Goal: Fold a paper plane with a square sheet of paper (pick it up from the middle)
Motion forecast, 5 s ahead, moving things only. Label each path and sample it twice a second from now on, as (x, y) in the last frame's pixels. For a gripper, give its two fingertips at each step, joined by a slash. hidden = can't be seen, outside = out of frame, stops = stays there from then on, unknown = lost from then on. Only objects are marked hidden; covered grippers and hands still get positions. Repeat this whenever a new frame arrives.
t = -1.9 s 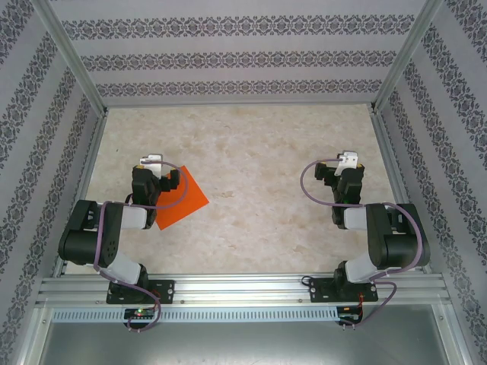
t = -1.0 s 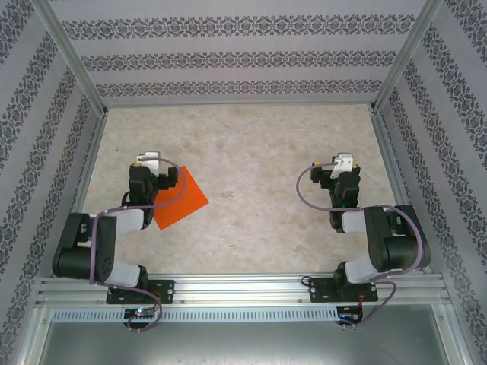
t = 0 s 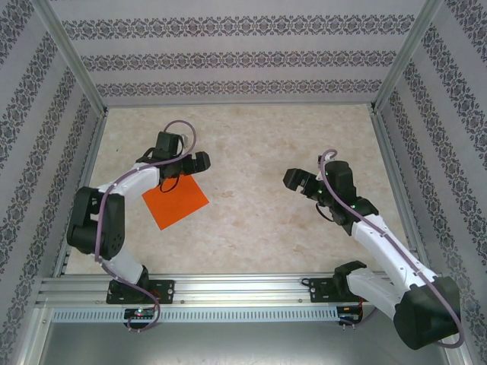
orange sheet of paper: (174, 197) (174, 197) (197, 193) (232, 201) (232, 201) (232, 201) (245, 201) (248, 202) (255, 205) stops
robot's left gripper: (183, 169)/(205, 162) (171, 184)/(194, 177) (188, 188)/(210, 183) (235, 195)/(257, 193) (187, 182)/(211, 175) (176, 200)/(200, 193) (177, 192)/(201, 186) (178, 191)/(202, 184) (176, 195)/(199, 188) (175, 198)/(198, 192) (175, 204)/(198, 198)
robot's right gripper: (287, 175)/(308, 184) (269, 182)/(291, 191) (272, 188)/(294, 199) (278, 192)/(299, 204) (243, 192)/(260, 198) (234, 203)/(250, 206) (258, 204)/(274, 208) (244, 195)/(259, 198) (252, 201)/(268, 205) (242, 188)/(269, 186) (248, 198)/(274, 196)

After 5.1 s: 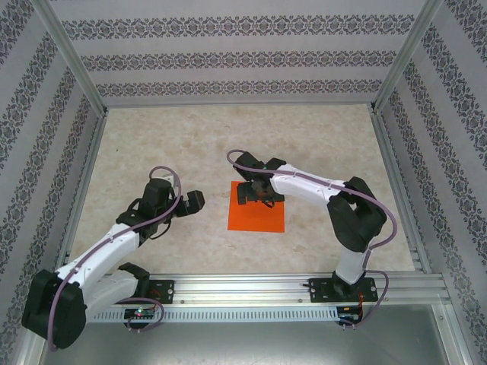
robot's left gripper: (177, 204)/(200, 198) (184, 203)/(206, 198) (185, 204)/(208, 198) (186, 201)/(209, 196) (190, 200)/(212, 195) (191, 200)/(213, 195) (191, 201)/(213, 195) (191, 201)/(213, 196) (191, 201)/(213, 196) (193, 202)/(214, 197) (202, 202)/(223, 197)
robot's right gripper: (246, 199)/(272, 197) (242, 205)/(267, 207) (241, 211)/(265, 207) (242, 210)/(266, 203) (241, 202)/(265, 205) (242, 207)/(267, 209) (242, 207)/(265, 209) (244, 208)/(261, 208) (245, 198)/(255, 199) (253, 192)/(260, 198) (263, 200)/(276, 208)

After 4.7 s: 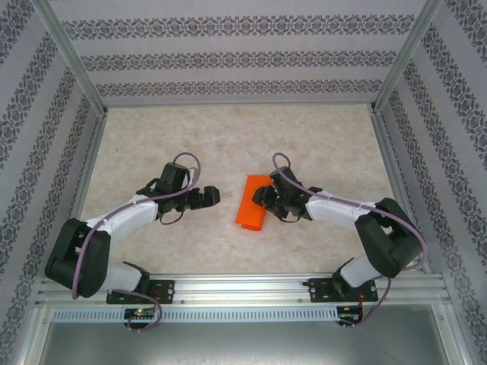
robot's left gripper: (196, 203)/(217, 198) (206, 200)/(227, 196) (209, 201)/(230, 198) (210, 200)/(231, 197) (210, 200)/(231, 197) (210, 201)/(231, 198) (212, 204)/(233, 201) (215, 203)/(234, 201) (232, 204)/(233, 204) (247, 204)/(248, 203) (252, 202)/(253, 202)
robot's right gripper: (255, 200)/(266, 207) (267, 203)/(280, 211) (265, 205)/(280, 213) stops

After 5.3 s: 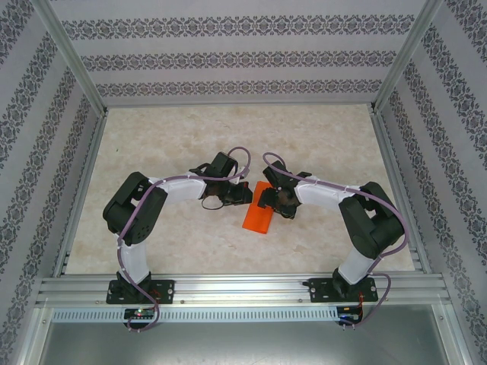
robot's right gripper: (264, 207)/(282, 214) (264, 207)/(282, 214) (264, 208)/(282, 214) (264, 208)/(282, 215) (264, 208)/(282, 215) (263, 205)/(281, 213) (262, 196)/(264, 197) (264, 207)/(265, 209) (266, 210)/(268, 212) (264, 208)/(266, 210) (265, 216)/(267, 217)

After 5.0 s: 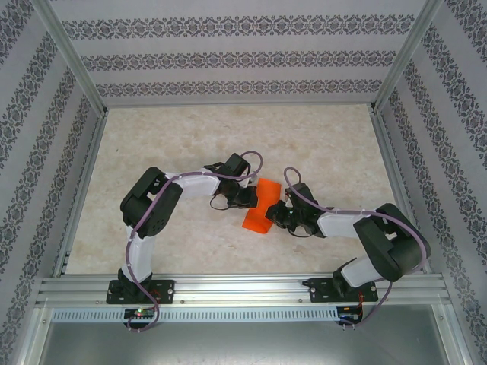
robot's right gripper: (265, 216)/(267, 217) (259, 219)/(261, 220) (260, 220)/(262, 222) (259, 228)/(262, 230) (260, 227)/(263, 229) (262, 230)/(265, 231) (268, 199)/(270, 201) (269, 206)/(271, 208) (270, 197)/(273, 199) stops

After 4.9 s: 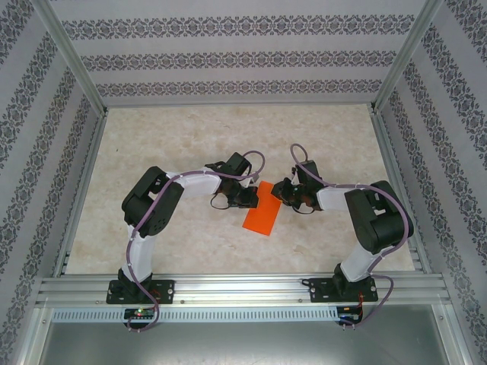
orange sheet of paper: (264, 208) (264, 208) (264, 208) (264, 208) (262, 210) (258, 211) (257, 211) (255, 210) stops
robot's left gripper: (255, 208)/(255, 208) (255, 208)/(255, 208) (255, 208)/(255, 208) (255, 208)/(255, 208) (251, 211)/(253, 211) (235, 205)/(244, 204) (229, 204)/(238, 202) (231, 206)/(240, 204) (232, 208)/(241, 205) stops
robot's right gripper: (271, 193)/(274, 196) (273, 183)/(276, 185) (275, 186)/(277, 188) (276, 184)/(279, 186) (270, 178)/(274, 182) (274, 178)/(281, 183) (266, 202)/(274, 206) (262, 201)/(269, 205) (256, 197)/(260, 199) (263, 193)/(272, 197) (260, 202)/(267, 206)

